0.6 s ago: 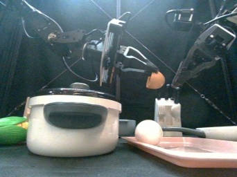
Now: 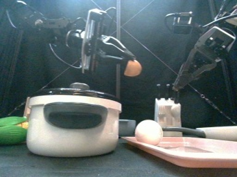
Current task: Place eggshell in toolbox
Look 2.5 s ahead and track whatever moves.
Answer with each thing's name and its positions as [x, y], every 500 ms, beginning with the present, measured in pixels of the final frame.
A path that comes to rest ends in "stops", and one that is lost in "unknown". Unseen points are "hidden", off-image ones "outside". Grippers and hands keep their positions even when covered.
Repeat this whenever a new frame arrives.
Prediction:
brown eggshell: [133, 68] [91, 62] [66, 86] hidden hidden hidden
robot's left gripper: [127, 60] [91, 52] [66, 74] [56, 89] [55, 97] [55, 97]
robot's right gripper: [181, 76] [179, 82] [176, 85] [175, 86] stops

